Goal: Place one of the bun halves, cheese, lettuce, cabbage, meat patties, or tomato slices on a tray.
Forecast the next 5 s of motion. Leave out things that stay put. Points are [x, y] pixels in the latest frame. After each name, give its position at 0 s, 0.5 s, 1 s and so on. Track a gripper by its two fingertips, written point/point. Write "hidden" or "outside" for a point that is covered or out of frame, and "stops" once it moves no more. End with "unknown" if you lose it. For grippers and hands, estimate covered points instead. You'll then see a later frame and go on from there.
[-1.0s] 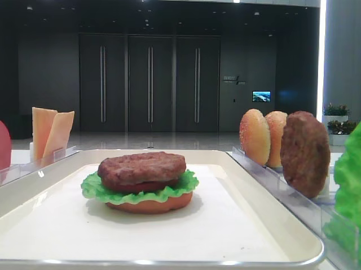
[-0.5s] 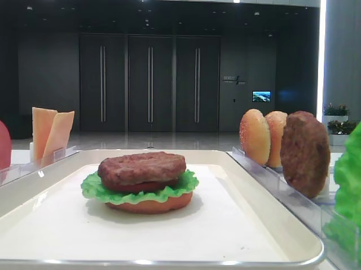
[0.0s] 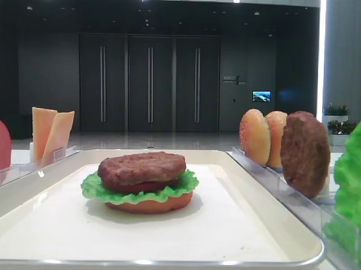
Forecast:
orange cheese slice: [58, 138] [58, 138] [58, 138] [58, 138] [58, 138] [58, 138] [57, 137] [56, 127] [50, 101] [47, 118] [118, 96]
black robot gripper: outside outside outside outside outside [42, 85]/[77, 82] [52, 109]/[76, 107] [54, 112]/[60, 114] [45, 84]/[51, 85] [42, 97]/[48, 97] [107, 80]/[112, 75]

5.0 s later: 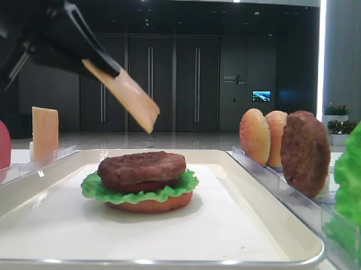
orange cheese slice: [124, 94] [139, 120] [136, 130] [130, 142] [123, 154] [121, 157] stops
black robot gripper: [112, 78]/[117, 74] [125, 105]/[131, 101] [109, 110]/[124, 98] [85, 115]/[111, 93] [61, 119]/[98, 88] [24, 88]/[62, 69] outside outside outside outside outside

